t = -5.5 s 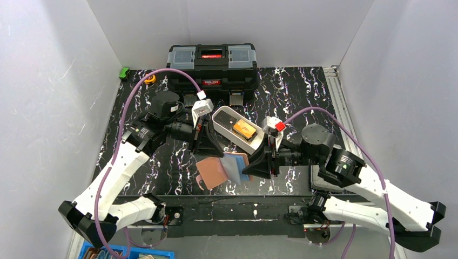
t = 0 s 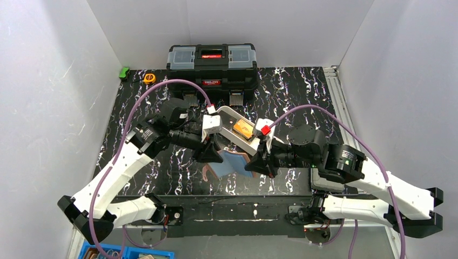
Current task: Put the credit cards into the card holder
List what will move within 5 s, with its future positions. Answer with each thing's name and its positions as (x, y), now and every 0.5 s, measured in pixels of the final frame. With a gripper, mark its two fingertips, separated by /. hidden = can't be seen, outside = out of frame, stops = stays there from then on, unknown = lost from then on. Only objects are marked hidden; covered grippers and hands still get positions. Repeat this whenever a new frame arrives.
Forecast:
brown card holder with blue sleeves: (229, 165) (227, 167) (226, 168) (224, 170) (222, 172) (221, 174) (219, 176) (217, 178) (215, 180) stops
left gripper: (223, 159)/(220, 162) (220, 161)/(218, 163) (218, 164)/(216, 164) (216, 166)/(214, 166) (214, 169)/(212, 167) (212, 171)/(210, 168) (209, 174)/(208, 169) (207, 176)/(206, 171) (205, 179)/(204, 172) stops
right gripper: (245, 167)/(247, 170) (242, 169)/(244, 171) (239, 170)/(242, 172) (237, 172)/(240, 173) (234, 174)/(237, 175) (231, 175)/(235, 176) (228, 177)/(232, 177) (226, 178)/(230, 179) (223, 180)/(228, 180) (220, 181)/(225, 181) (214, 180)/(220, 180)

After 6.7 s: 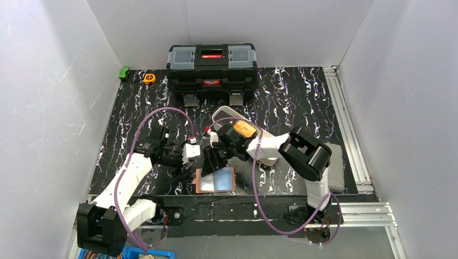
left gripper: (192, 177)/(197, 170) (198, 178)/(201, 172) (203, 178)/(205, 173) stops
right gripper: (202, 175)/(206, 175) (210, 174)/(214, 174) (218, 174)/(222, 173) (223, 177)/(227, 176) (220, 180)/(225, 179) (219, 179)/(224, 178) (217, 177)/(222, 177) (216, 175)/(220, 175) (218, 179)/(222, 178) (212, 181)/(216, 180) (209, 181)/(214, 179)

